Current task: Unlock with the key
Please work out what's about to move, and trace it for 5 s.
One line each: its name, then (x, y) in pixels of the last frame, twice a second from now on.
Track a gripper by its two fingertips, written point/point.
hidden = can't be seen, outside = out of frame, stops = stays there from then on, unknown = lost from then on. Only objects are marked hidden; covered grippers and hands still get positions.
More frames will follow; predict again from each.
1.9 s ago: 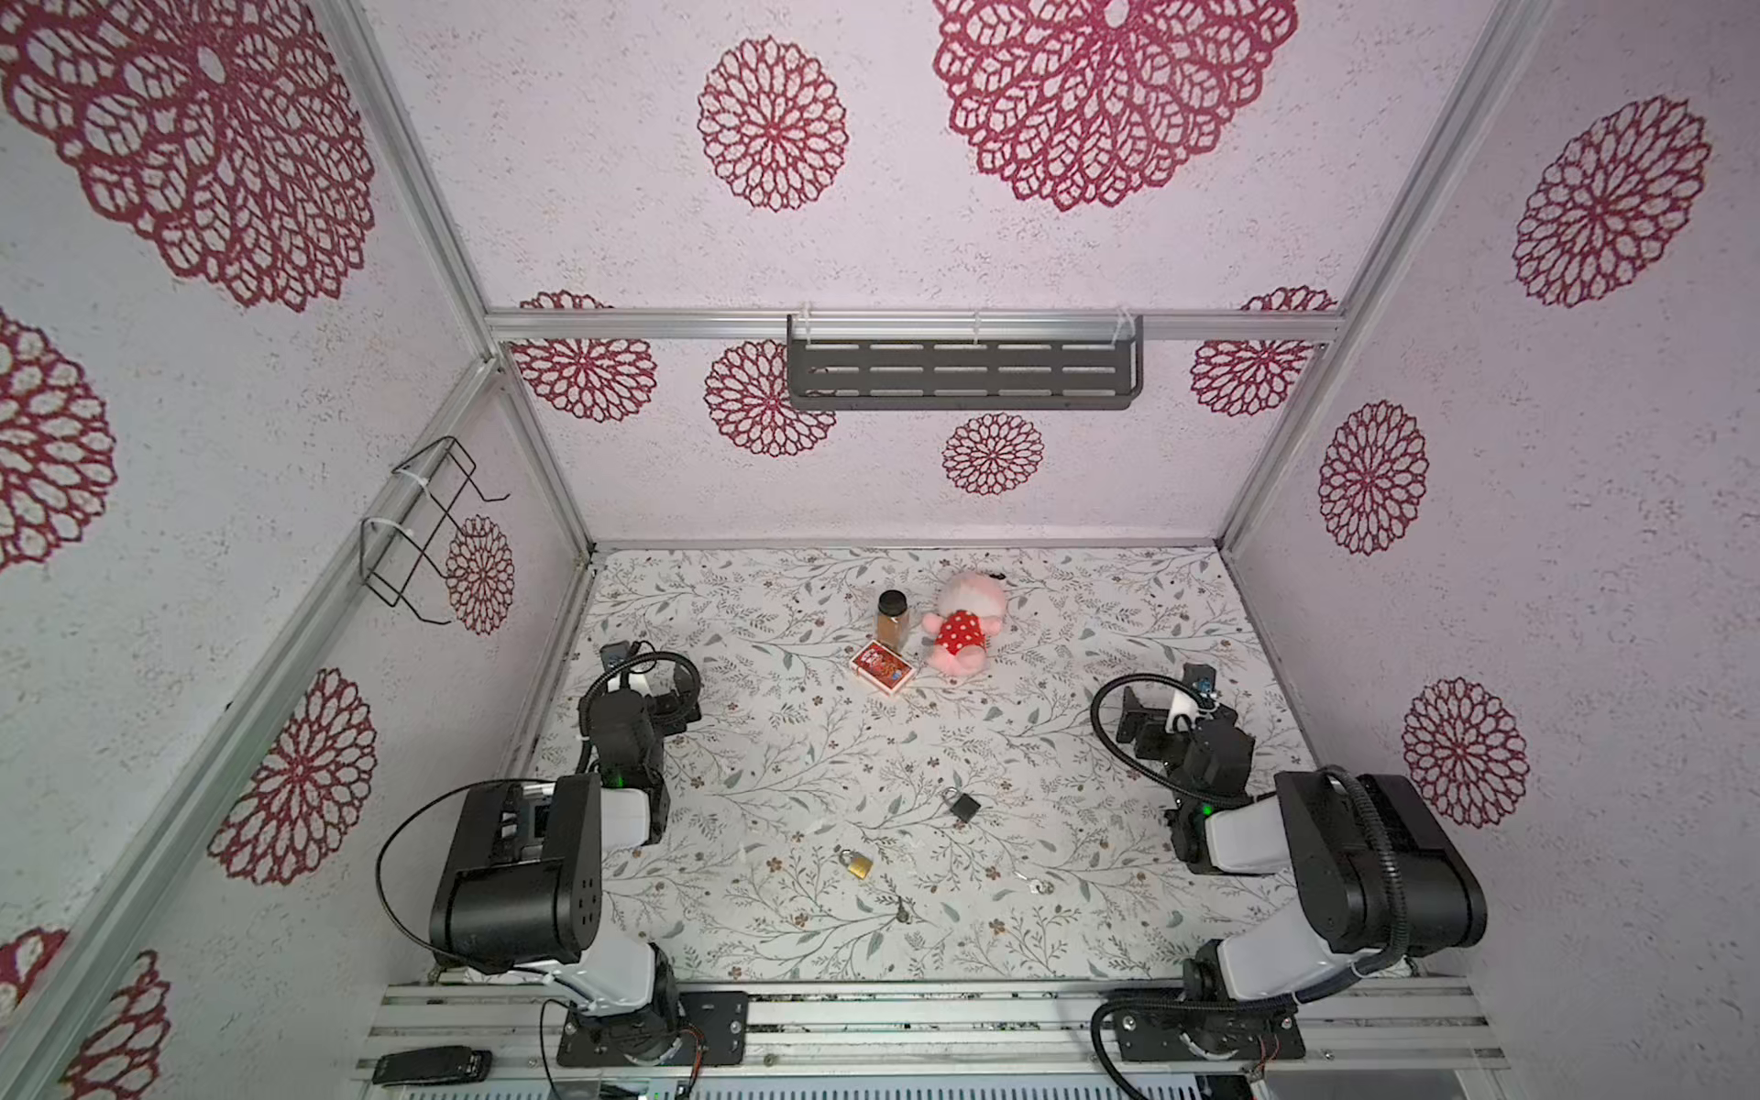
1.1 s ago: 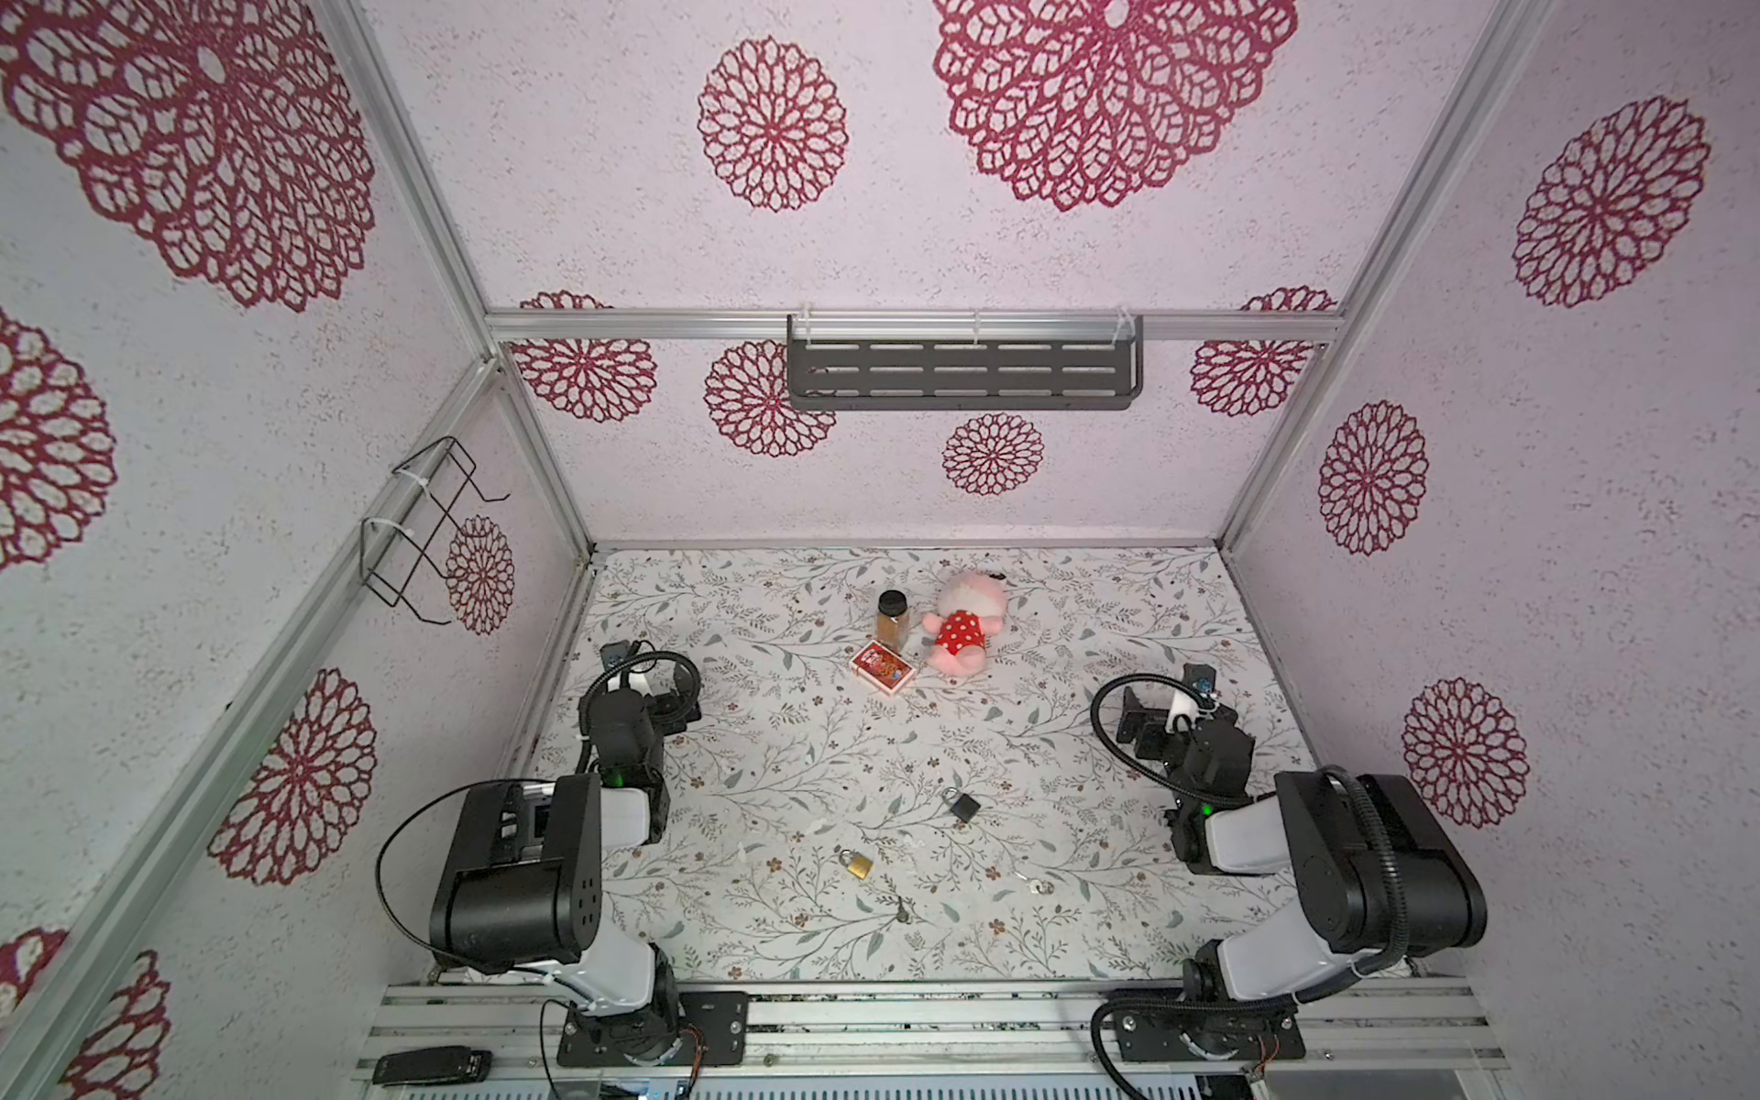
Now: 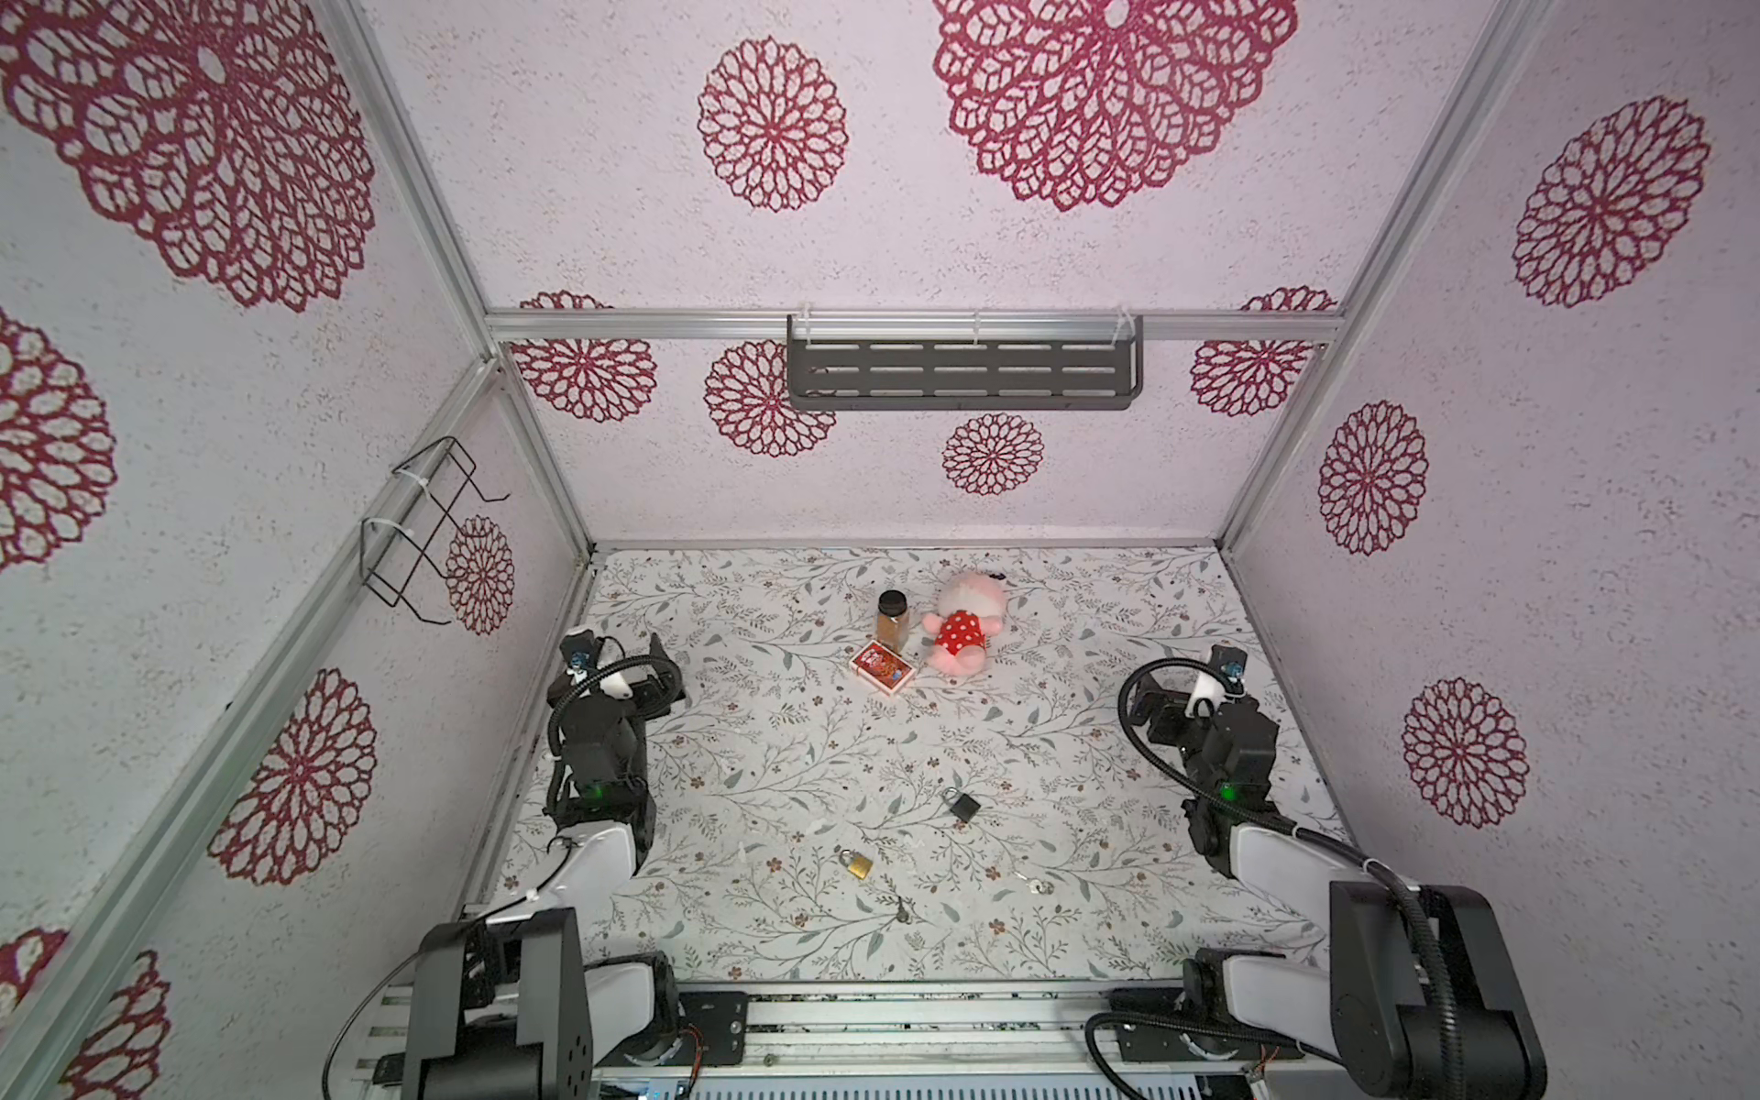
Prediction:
robot's left gripper: (580, 660)/(655, 639) (581, 665)/(637, 622) (675, 684)/(723, 644) (764, 715)/(814, 684) (786, 742)/(836, 709) (782, 754)/(832, 718) (776, 761)/(826, 724) (775, 772)/(820, 730) (777, 774)/(821, 731) stops
robot's right gripper: (1144, 670)/(1215, 682) (1160, 680)/(1224, 710) (1090, 711)/(1155, 729) (1043, 810)/(1105, 820) (1010, 868)/(1067, 872) (1001, 886)/(1056, 890) (948, 886)/(1002, 887) (967, 884)/(1015, 873) (976, 892)/(1011, 877) (982, 887)/(1006, 876) (989, 884)/(1004, 877)

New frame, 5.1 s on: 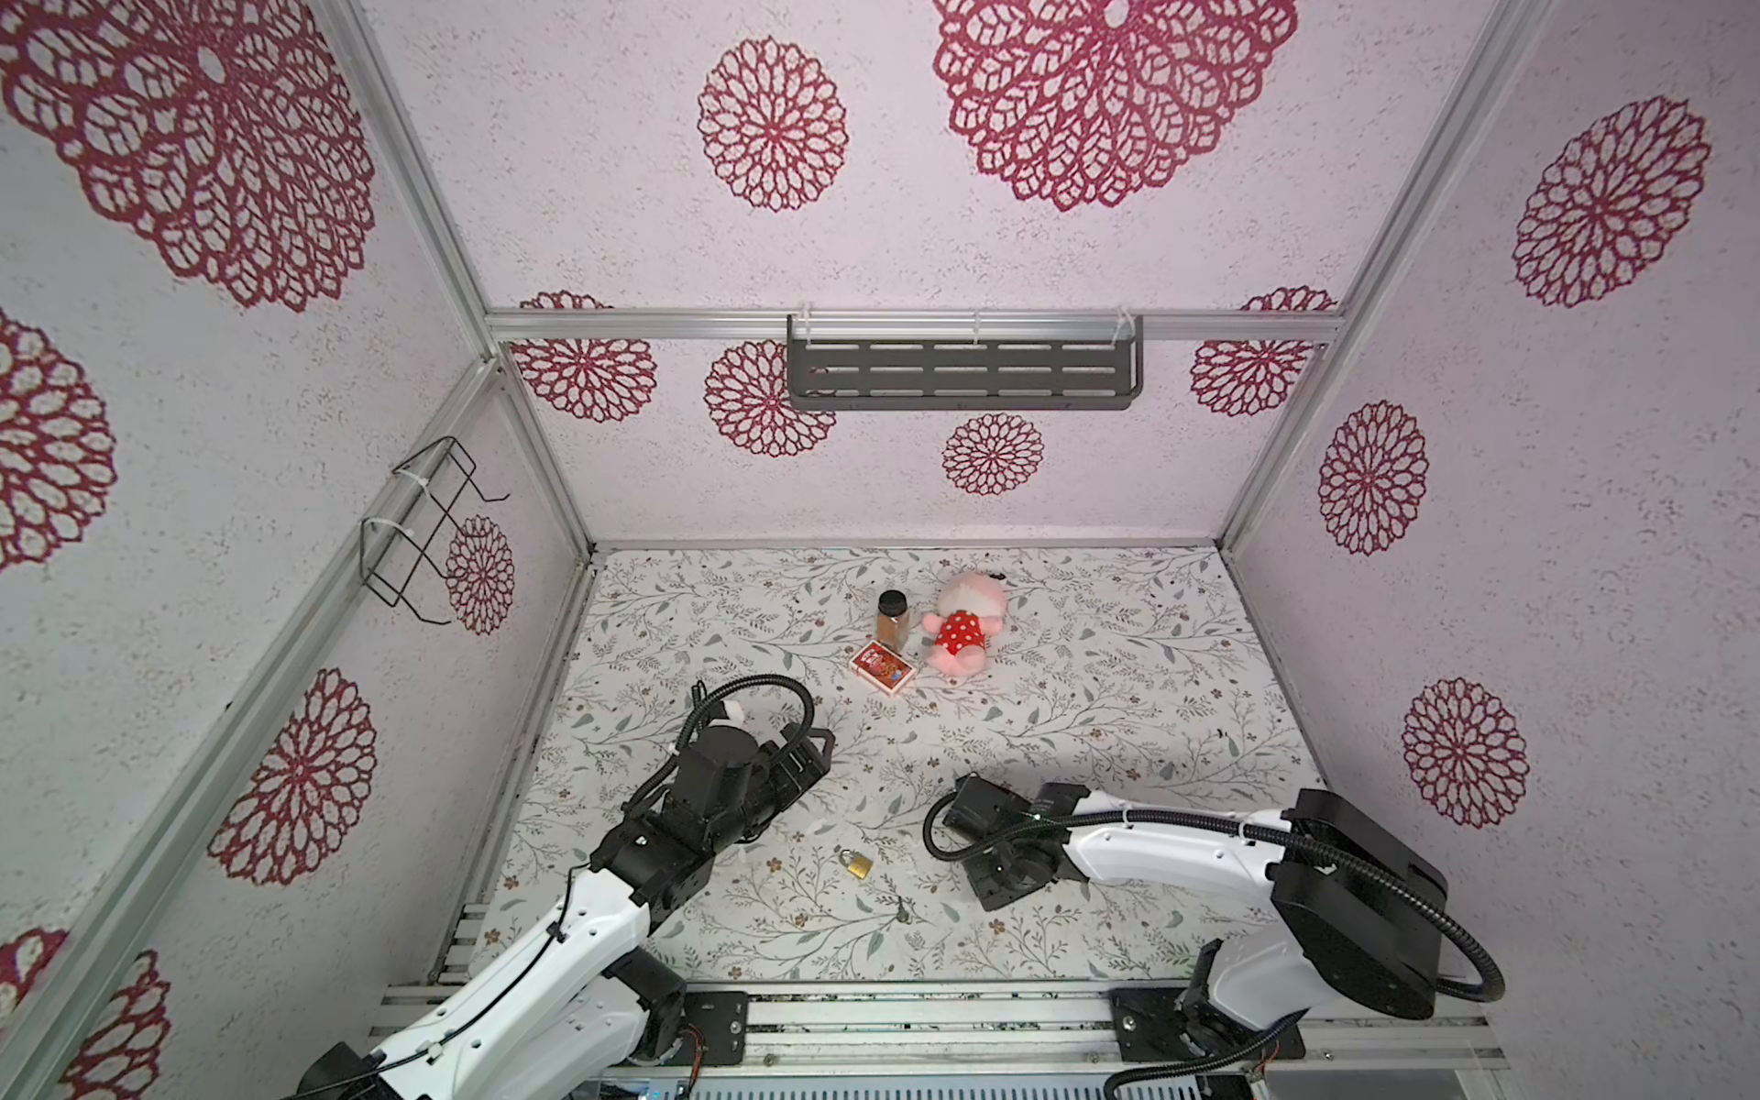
robot's left gripper: (788, 779)/(833, 737) (788, 779)/(833, 737) (790, 779)/(832, 734) (812, 758)/(839, 706) (865, 749)/(880, 692) (910, 730)/(912, 670) (923, 736)/(922, 672) (924, 721)/(919, 670) (917, 720)/(914, 688) (911, 709)/(910, 701) (909, 711)/(909, 708)
robot's right gripper: (990, 883)/(1003, 877) (997, 878)/(1001, 876) (995, 864)/(998, 863) (978, 838)/(981, 837) (945, 792)/(947, 792) (922, 755)/(924, 754) (907, 735)/(908, 734) (909, 741)/(910, 740) stops

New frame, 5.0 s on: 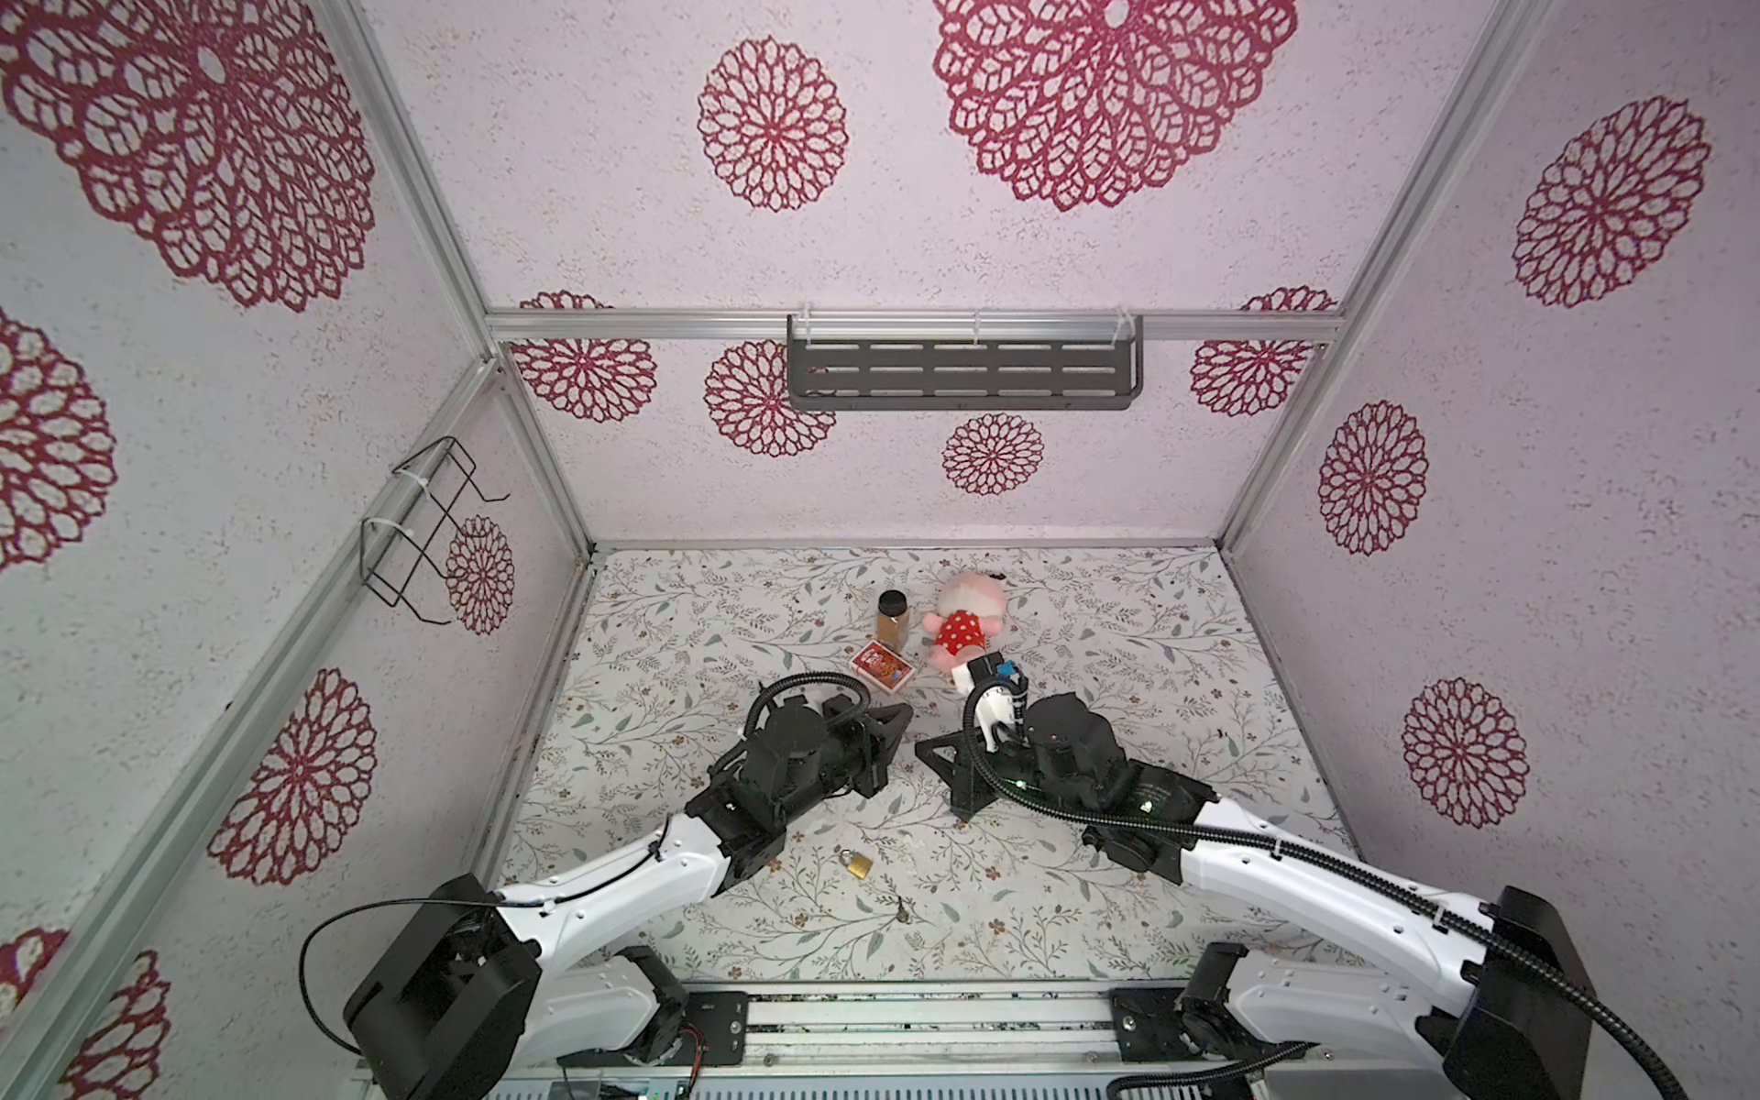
small silver key: (910, 740) (900, 716) (899, 667) (920, 640) (931, 636) (935, 637) (934, 642) (931, 651) (929, 659) (951, 673) (987, 711)
robot's left gripper: (909, 711)/(909, 708) (903, 700)/(903, 697) (892, 659)/(893, 657) (923, 632)/(924, 632) (935, 624)/(937, 624) (938, 620)/(939, 619) (938, 621)/(939, 621) (937, 621)/(939, 621) (934, 621)/(938, 620) (896, 626)/(922, 615) (865, 707)/(904, 679)
robot's right gripper: (918, 747)/(920, 746) (913, 752)/(934, 744) (944, 707)/(963, 704) (943, 685)/(951, 687) (934, 678)/(937, 680) (932, 667)/(934, 668) (931, 664)/(931, 666) (928, 665)/(928, 666) (929, 664)/(929, 664) (954, 674)/(955, 675) (994, 731)/(995, 731)

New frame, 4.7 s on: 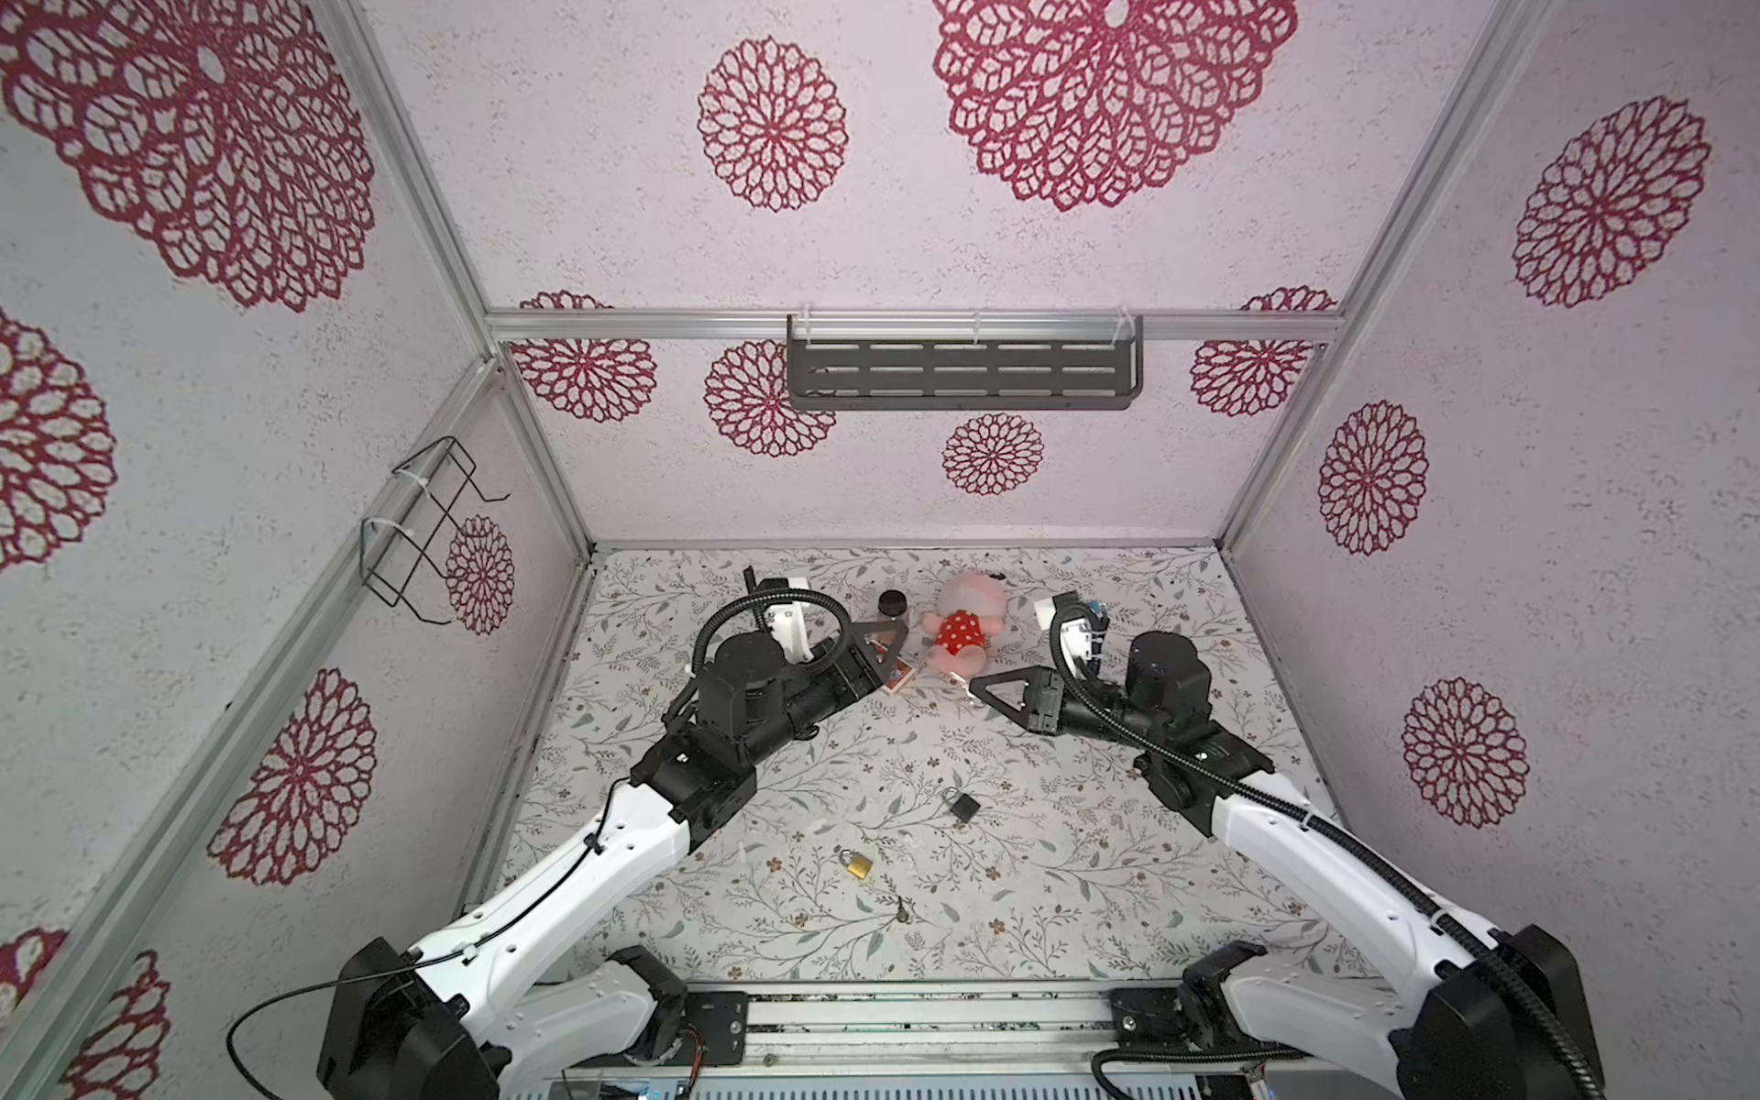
small silver key: (965, 679) (1002, 733) (1036, 775) (1056, 775) (1067, 773) stops
robot's left gripper: (875, 648)/(906, 628) (877, 743)/(918, 716) (913, 780)/(955, 755) (934, 799)/(973, 776) (937, 806)/(975, 786) (934, 807)/(969, 791) (925, 815)/(966, 799) (931, 825)/(979, 806) (920, 832)/(961, 817) stops
robot's right gripper: (972, 684)/(973, 684) (1011, 766)/(1013, 766) (1043, 778)/(1045, 779) (1064, 779)/(1066, 780) (1077, 775)/(1078, 776) stops

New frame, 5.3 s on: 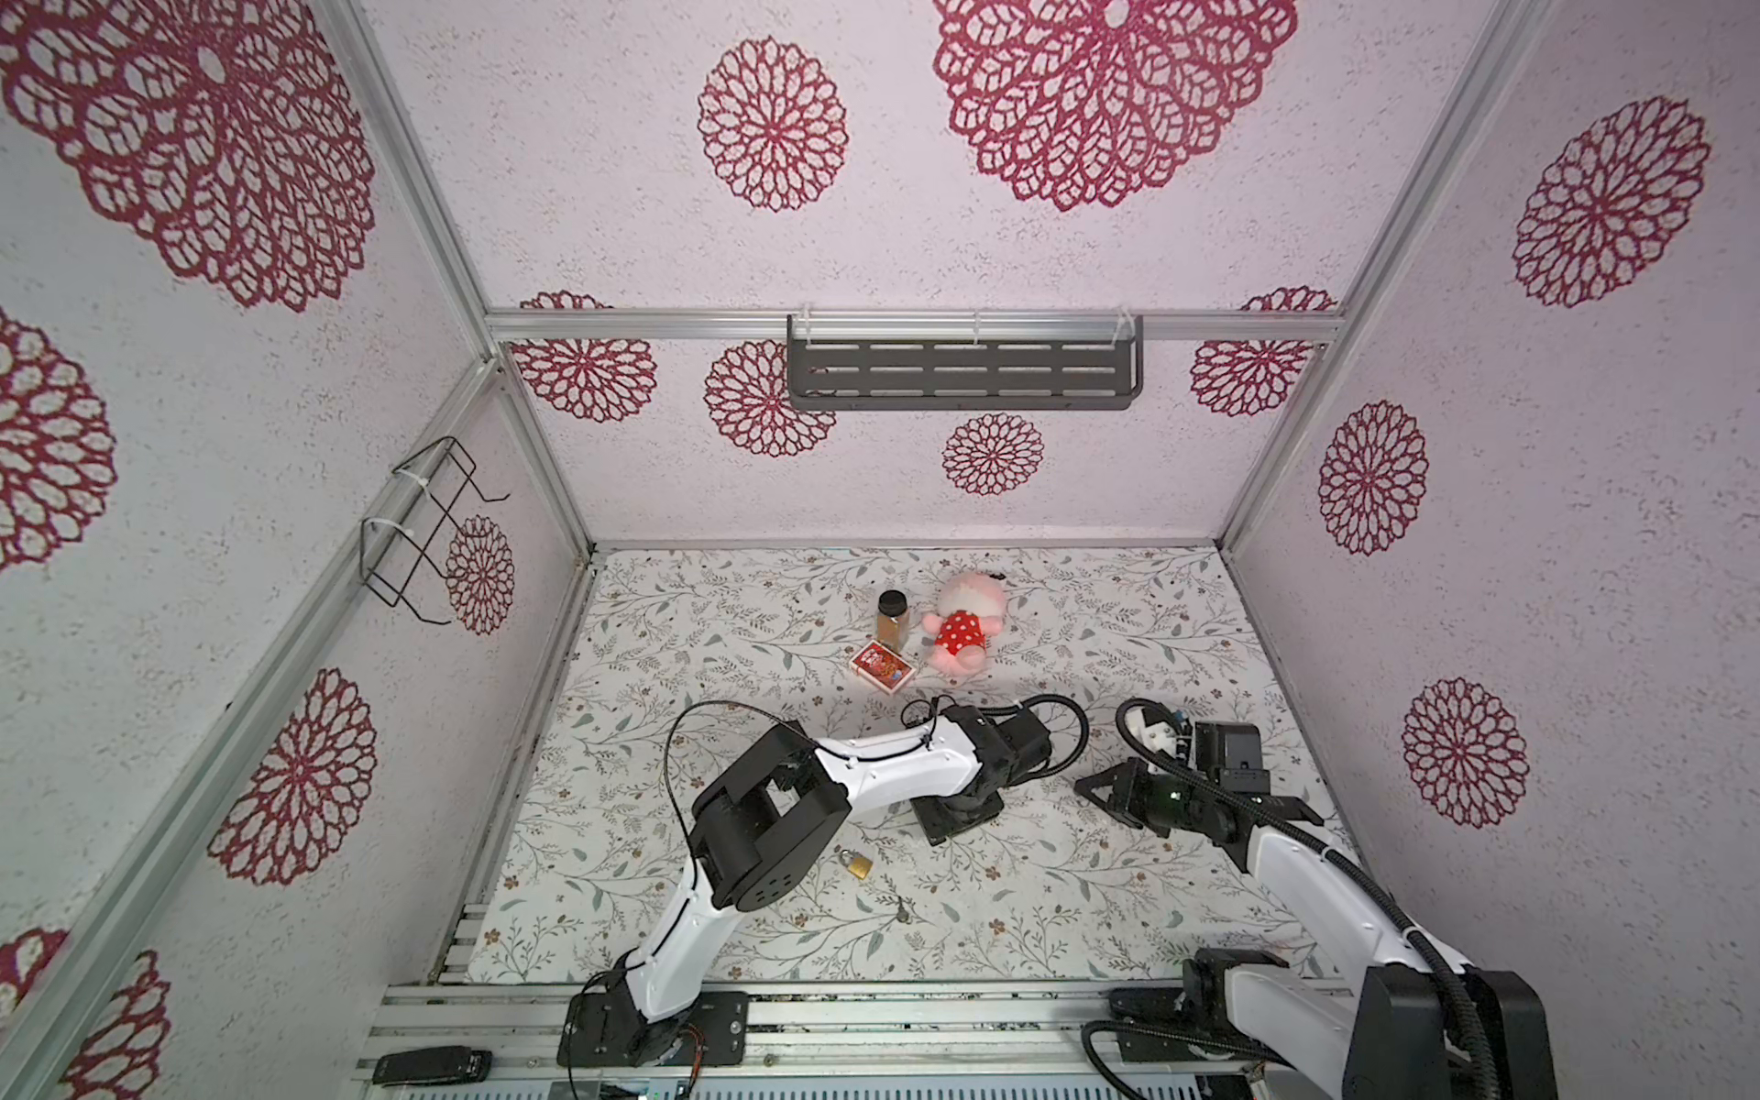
small silver key: (1070, 784) (1067, 786) (1063, 790) (1043, 794) (1003, 796) (978, 784) (969, 769) (966, 764) (965, 761) (965, 755) (963, 745)
robot's left gripper: (931, 831)/(963, 816) (932, 830)/(959, 818) (933, 828)/(956, 817) (926, 805)/(948, 791) (935, 772)/(953, 752) (941, 761)/(957, 741) (944, 759)/(961, 738) (946, 758)/(962, 737) (945, 757)/(962, 737) (945, 756)/(962, 736) (945, 742)/(961, 721)
robot's right gripper: (1078, 786)/(1079, 787) (1076, 787)/(1078, 788) (1072, 790)/(1074, 791) (1057, 797)/(1058, 798) (1011, 809)/(1012, 810) (983, 787)/(985, 787) (979, 778)/(980, 778) (978, 772)/(979, 773) (975, 769)/(977, 769) (975, 764)/(976, 765) (971, 749)/(972, 750)

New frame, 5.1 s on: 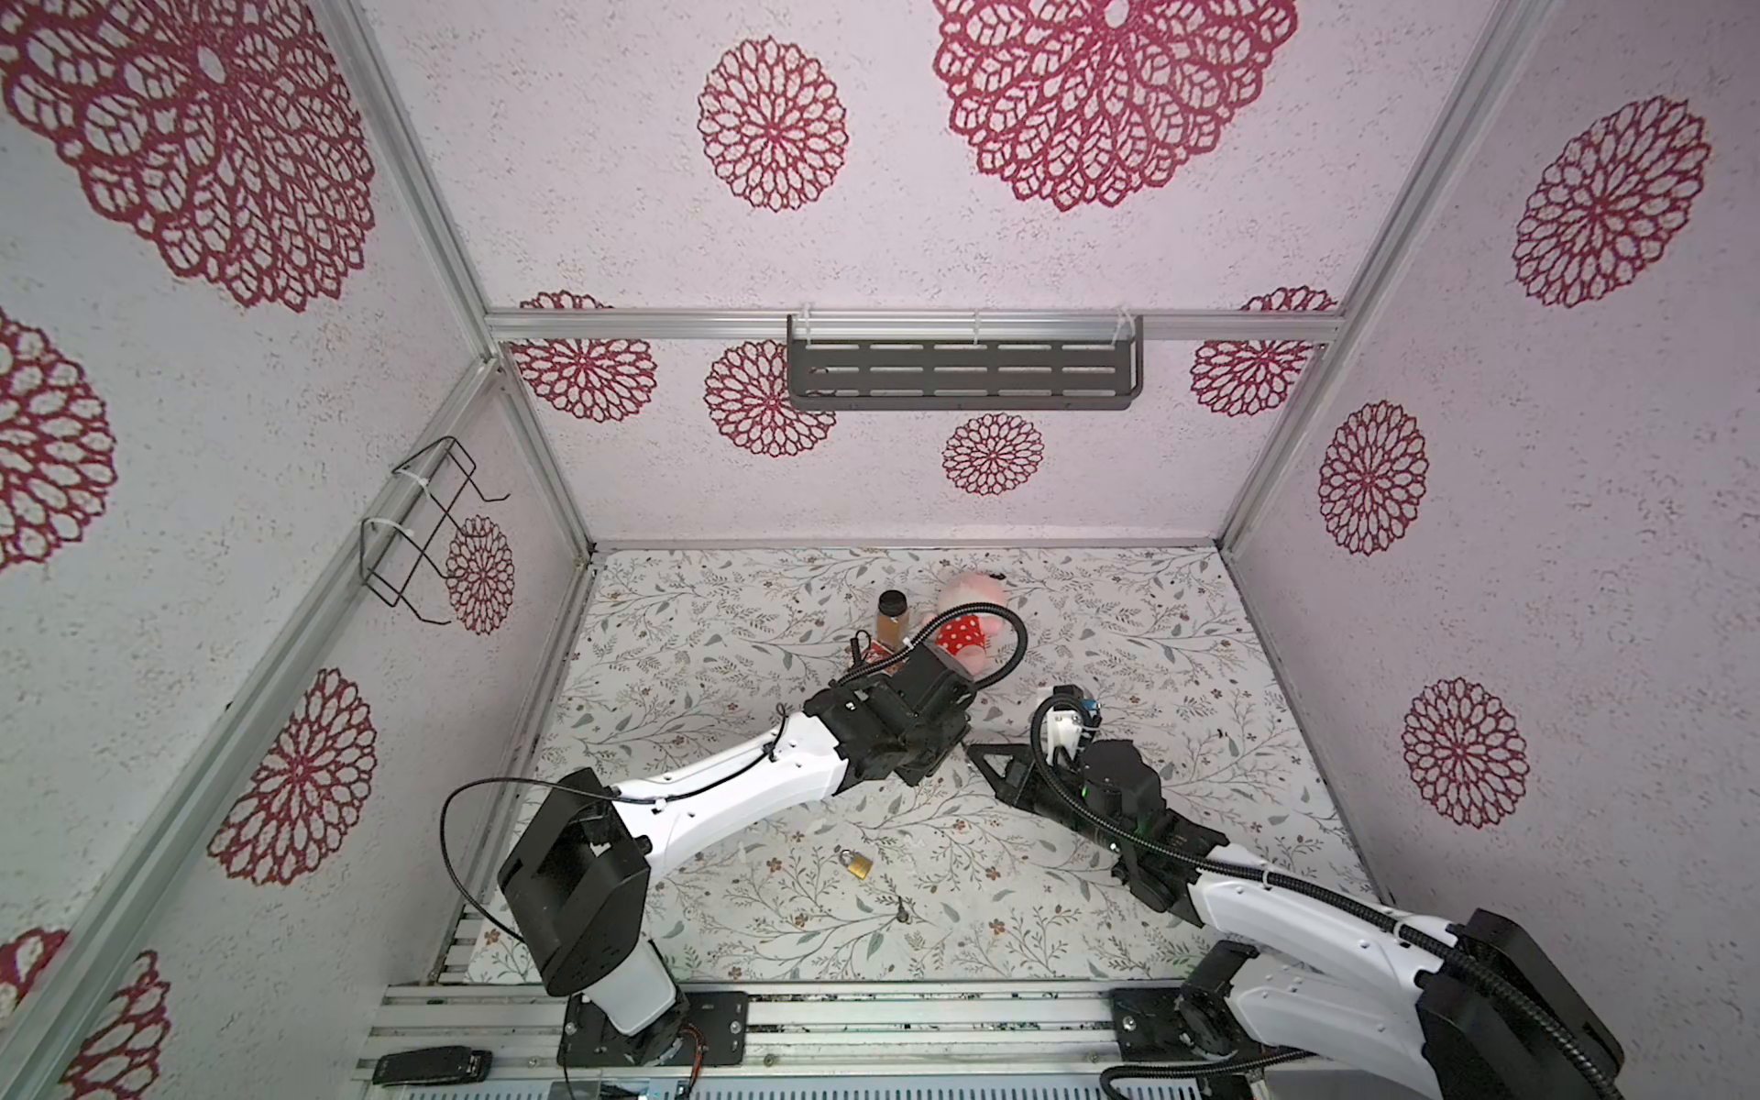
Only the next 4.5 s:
robot's left gripper: (944, 743)/(960, 722) (954, 739)/(970, 718) (955, 732)/(970, 710) (954, 727)/(970, 706) (956, 726)/(972, 705) (956, 724)/(971, 703) (950, 721)/(966, 701) (900, 709)/(919, 691) (858, 727)/(882, 724) (881, 724)/(904, 735)
robot's right gripper: (971, 749)/(972, 750) (975, 736)/(977, 736) (968, 728)/(970, 728) (968, 726)/(969, 726) (970, 725)/(971, 727) (971, 725)/(971, 726) (971, 723)/(973, 726) (976, 742)/(999, 752) (986, 729)/(1018, 736) (956, 707)/(998, 708)

